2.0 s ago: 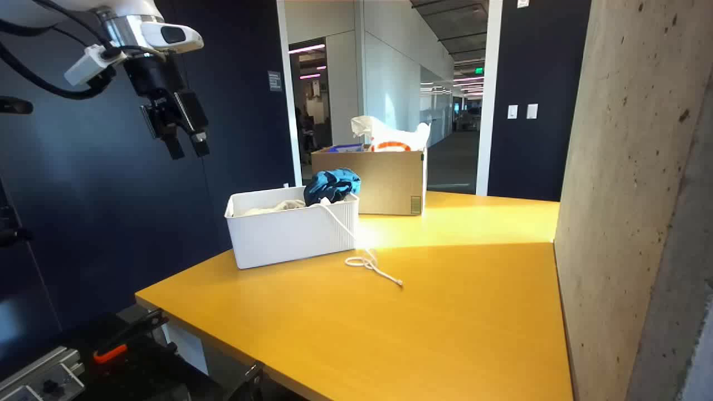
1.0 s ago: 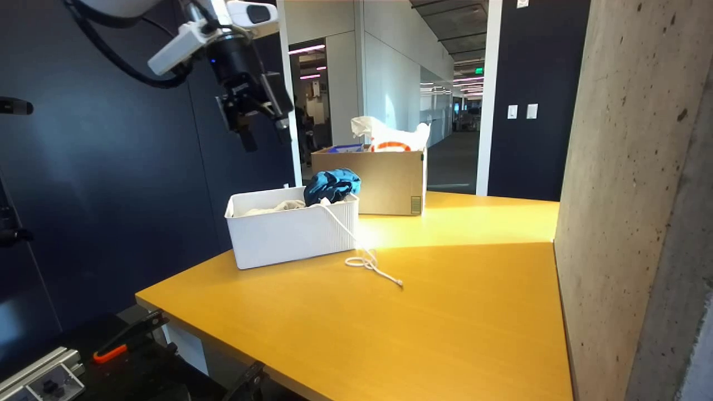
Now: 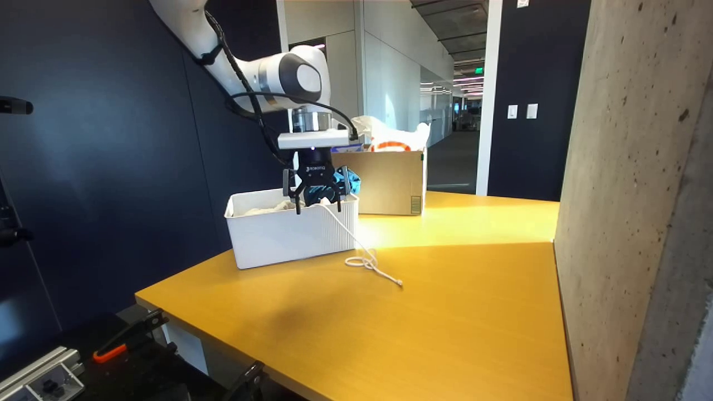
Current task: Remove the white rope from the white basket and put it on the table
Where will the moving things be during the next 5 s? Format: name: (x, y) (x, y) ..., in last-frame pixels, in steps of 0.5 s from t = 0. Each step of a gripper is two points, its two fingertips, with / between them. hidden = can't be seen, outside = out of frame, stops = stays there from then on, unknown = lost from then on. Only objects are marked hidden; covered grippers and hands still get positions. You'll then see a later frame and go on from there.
gripper: (339, 211)/(302, 213) (361, 208)/(326, 216) (363, 208)/(329, 216) (366, 217)/(333, 225) (358, 219)/(327, 228) (365, 221)/(337, 231) (363, 218)/(335, 227) (367, 212)/(341, 224) (364, 216)/(342, 231) (377, 209)/(358, 230) (364, 212)/(345, 236)

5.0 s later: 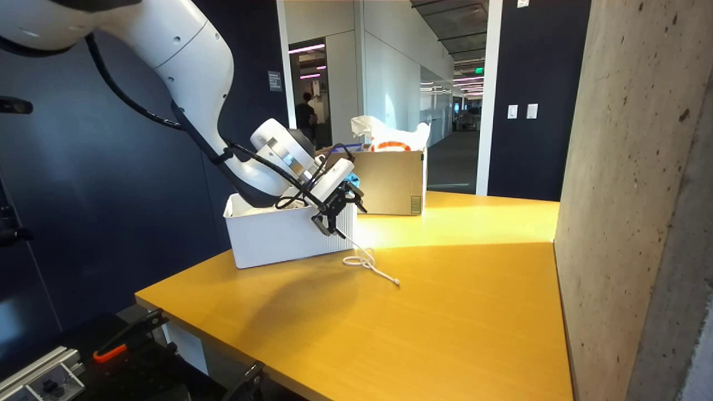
white rope: (359, 254) (359, 254) (359, 254) (359, 254) (359, 254) (359, 254) (359, 240) (359, 226) (353, 177) (374, 145) (406, 120)
gripper: (364, 212)/(345, 236) (356, 215)/(335, 239) (354, 217)/(335, 241) (354, 222)/(336, 245) (354, 225)/(341, 243) (349, 233)/(345, 238) (347, 229)/(346, 230) (360, 189)/(360, 189) (366, 127)/(366, 127) (392, 78)/(392, 78) (438, 5)/(437, 5)

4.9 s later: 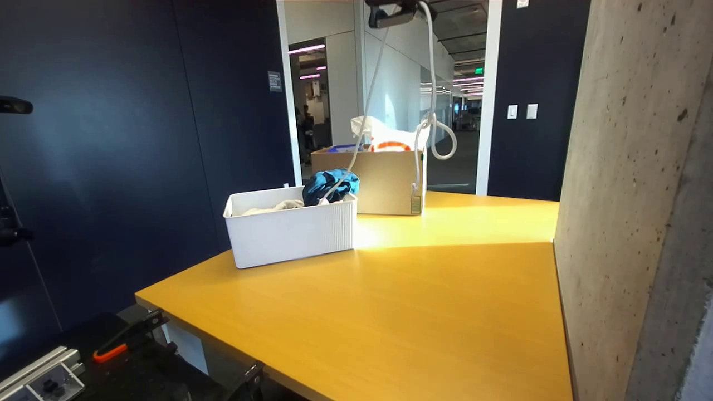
white rope: (405, 114) (409, 165) (412, 216) (405, 246) (397, 275) (393, 293) (397, 289) (403, 289) stops
gripper: (433, 18)/(432, 18) outside (423, 88)/(423, 89) (392, 165)/(392, 165) (418, 220)/(417, 220) (430, 257)/(430, 257) (441, 240)/(440, 240) (449, 226)/(441, 234) (465, 224)/(441, 241) (438, 228)/(409, 240) (423, 234)/(392, 243)

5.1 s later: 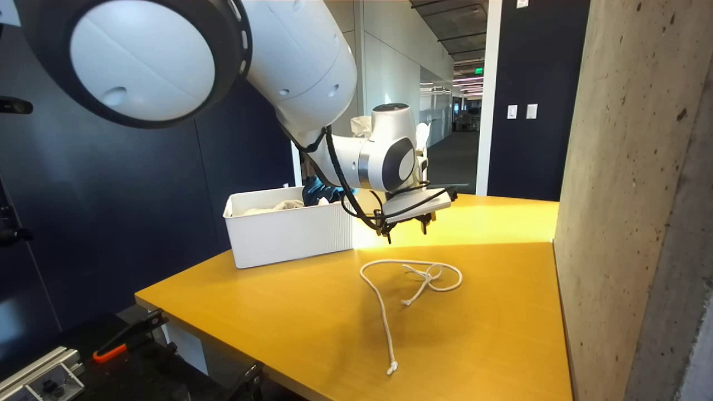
gripper: (423, 234)/(391, 242) (425, 237)/(392, 245) (426, 252)/(388, 257) (415, 261)/(375, 261) (423, 283)/(381, 278) (435, 289)/(394, 282) (437, 293)/(398, 286) (431, 299)/(397, 294) (426, 299)/(413, 297) (422, 298)/(420, 298) (434, 285)/(432, 284)

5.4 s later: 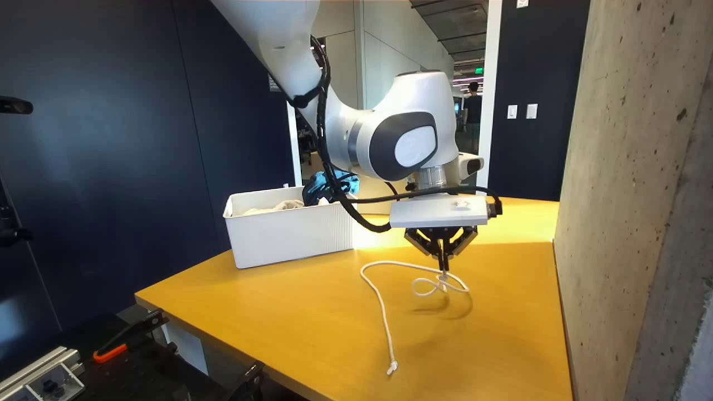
white rope: (411, 292) (413, 293) (422, 290) (433, 277) (431, 270) (409, 281) (388, 281) (366, 293) (368, 301) stops
gripper: (445, 269)/(444, 269) (452, 253)/(450, 253) (477, 270)/(475, 271) (494, 208)/(492, 209) (457, 194)/(456, 195) (420, 222)/(419, 224) (379, 209)/(377, 210) (328, 238)/(326, 239) (330, 266)/(329, 267) (342, 270)/(342, 271) (356, 269)/(353, 272)

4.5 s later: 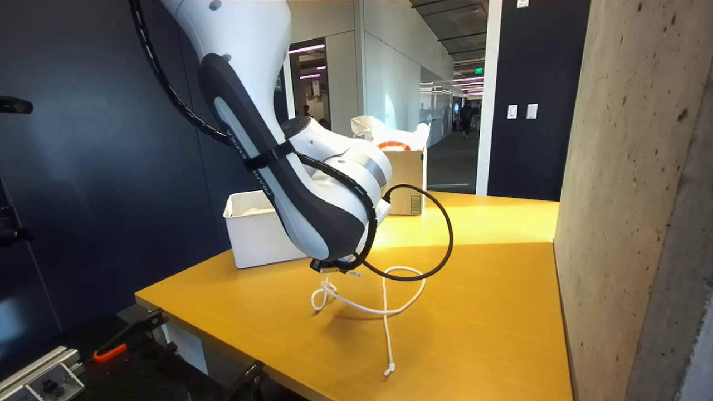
gripper: (343, 269)/(342, 270) (357, 269)/(354, 273) (360, 254)/(344, 273) (341, 240)/(311, 262) (322, 242)/(285, 258) (312, 276)/(271, 283) (326, 296)/(284, 296) (315, 289)/(277, 285) (321, 286)/(285, 279) (321, 291)/(287, 279) (324, 287)/(291, 274)

